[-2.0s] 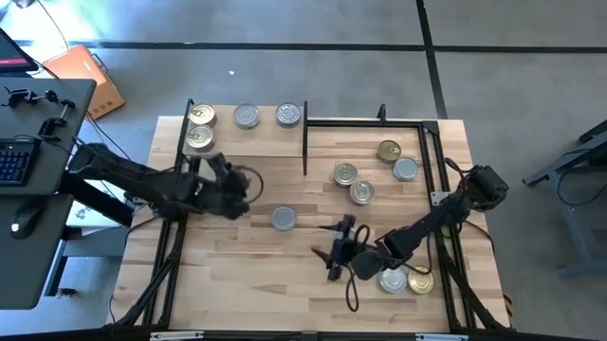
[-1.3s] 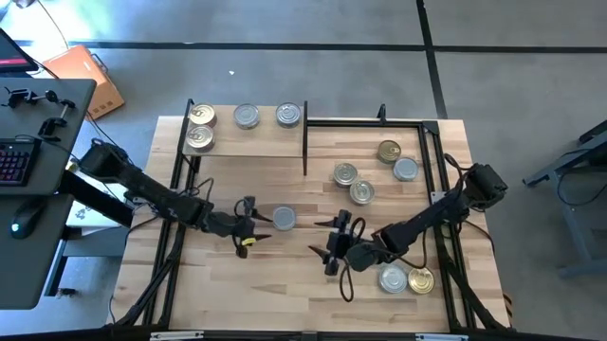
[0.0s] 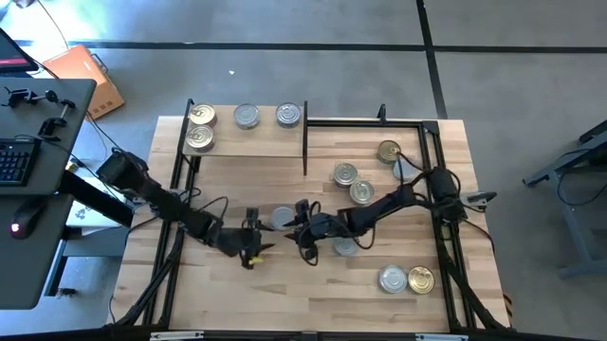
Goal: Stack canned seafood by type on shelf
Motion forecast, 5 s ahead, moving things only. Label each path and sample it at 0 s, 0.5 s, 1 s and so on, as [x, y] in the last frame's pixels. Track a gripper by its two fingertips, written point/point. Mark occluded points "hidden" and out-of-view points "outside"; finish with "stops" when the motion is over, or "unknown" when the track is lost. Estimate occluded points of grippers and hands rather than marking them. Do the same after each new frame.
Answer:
plain silver can: [284, 219] [284, 218] [285, 218] [285, 218] [285, 219] [285, 219] [284, 218] [284, 216] [283, 214] [278, 200] [260, 151]
robot's left gripper: [275, 232]/[274, 245] [271, 226]/[271, 238] [275, 227]/[274, 237] [284, 222]/[282, 231] [281, 224]/[279, 233] [280, 222]/[278, 231] [280, 217]/[279, 225] [279, 218]/[278, 224] [279, 224]/[280, 231] [276, 202]/[276, 209] [257, 150]/[257, 157]
robot's right gripper: [285, 234]/[284, 225] [287, 226]/[287, 224] [287, 228]/[287, 228] [285, 228]/[285, 228] [285, 229]/[285, 229] [284, 227]/[284, 227] [283, 226]/[283, 226] [282, 227]/[282, 225] [302, 241]/[302, 236] [320, 250]/[321, 244] [321, 250]/[323, 245]

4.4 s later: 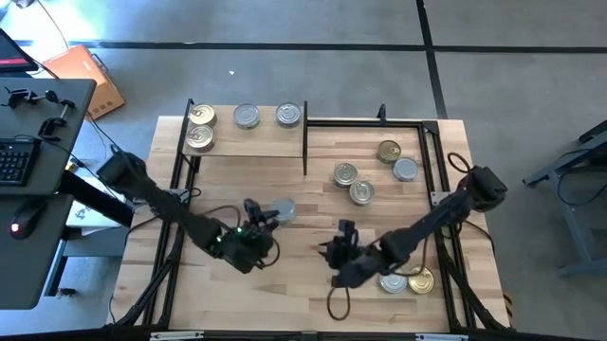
plain silver can: [282, 211] [266, 155] [249, 141] hidden hidden hidden [243, 141] stops
robot's left gripper: [279, 212]/[280, 218] [262, 156]/[263, 163] [242, 139]/[242, 146] [242, 140]/[243, 151] [242, 139]/[244, 155] [236, 137]/[243, 153] [277, 177]/[278, 192] [296, 224]/[293, 236] [308, 235]/[306, 247] [312, 238]/[310, 250] [310, 244]/[307, 254]
robot's right gripper: [319, 250]/[320, 244] [321, 250]/[322, 245] [322, 250]/[323, 245] [322, 250]/[323, 245] [322, 250]/[323, 245] [322, 250]/[322, 245] [323, 253]/[324, 248] [343, 255]/[345, 249] [364, 261]/[368, 251] [342, 257]/[343, 246] [339, 250]/[339, 250]

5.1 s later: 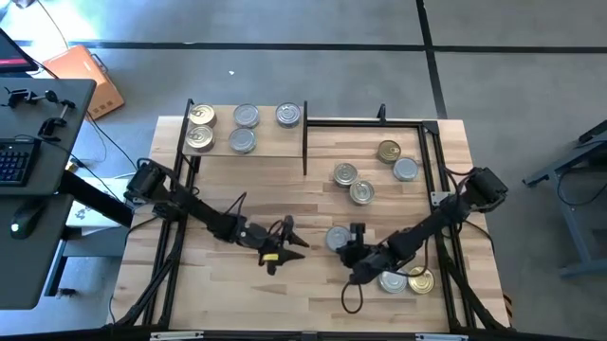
silver pull-tab can: [339, 239] [329, 240] [321, 236] [316, 233] [312, 233] [301, 216] [278, 167] [276, 148] [281, 147] [284, 144] [284, 141]
robot's left gripper: [309, 247]/[305, 257] [309, 244]/[303, 256] [313, 231]/[309, 242] [314, 230]/[311, 241] [309, 232]/[308, 239] [296, 217]/[297, 223] [269, 166]/[273, 171] [276, 149]/[276, 155] [278, 146]/[277, 152] [282, 142]/[281, 154] [284, 135]/[285, 151]
robot's right gripper: [338, 251]/[338, 250] [327, 249]/[327, 249] [317, 241]/[317, 241] [314, 238]/[314, 238] [312, 236]/[312, 236] [324, 252]/[324, 252] [328, 250]/[328, 250] stops

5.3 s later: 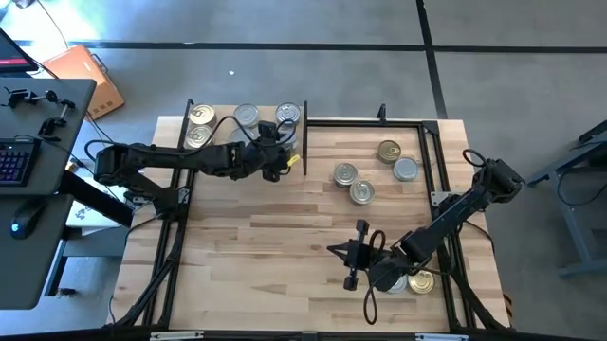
robot's left gripper: [285, 134]/[286, 150] [283, 131]/[284, 147] [285, 134]/[289, 151] [289, 110]/[290, 112] [287, 119]/[287, 120] [290, 124]/[290, 124] [290, 120]/[290, 120] [278, 143]/[278, 143] [285, 145]/[285, 145] [290, 148]/[290, 148] [290, 143]/[290, 143]

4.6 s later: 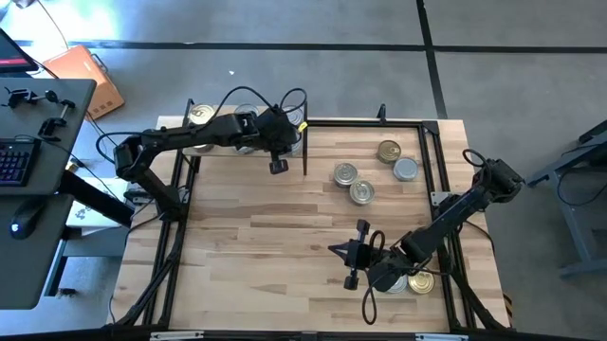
ridged silver can: [393, 278] [393, 278] [393, 278] hidden hidden [392, 275] [391, 264] [388, 260] [386, 256] [372, 252] [357, 247]
robot's left gripper: [290, 148]/[290, 148] [289, 142]/[289, 142] [287, 165]/[287, 165] [286, 226]/[286, 226] [295, 244]/[295, 244] [296, 244]/[296, 244] [296, 243]/[296, 243] [296, 242]/[296, 242] [296, 242]/[296, 242] [298, 247]/[298, 247] [299, 248]/[299, 248]
robot's right gripper: [329, 247]/[329, 247] [329, 247]/[329, 247] [336, 244]/[336, 244] [357, 229]/[357, 229] [379, 257]/[382, 250] [387, 304]/[388, 293] [385, 297]/[386, 292] [392, 279]/[392, 271] [389, 271]/[388, 266] [361, 265]/[361, 265] [322, 256]/[322, 256]

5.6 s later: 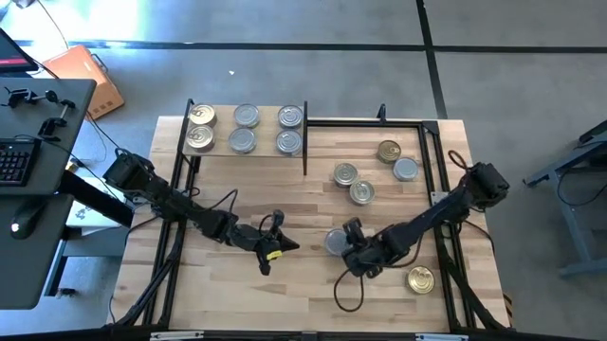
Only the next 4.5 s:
ridged silver can: [338, 242] [332, 244] [327, 246] [322, 248] [319, 246] [317, 244] [315, 241] [314, 238] [312, 235] [311, 231]
robot's right gripper: [351, 251]/[347, 242] [331, 265]/[329, 259] [348, 255]/[345, 249] [326, 260]/[326, 259] [317, 257]/[317, 257] [320, 258]/[319, 256] [323, 255]/[320, 248] [315, 251]/[315, 251] [313, 245]/[313, 245] [311, 241]/[311, 241]

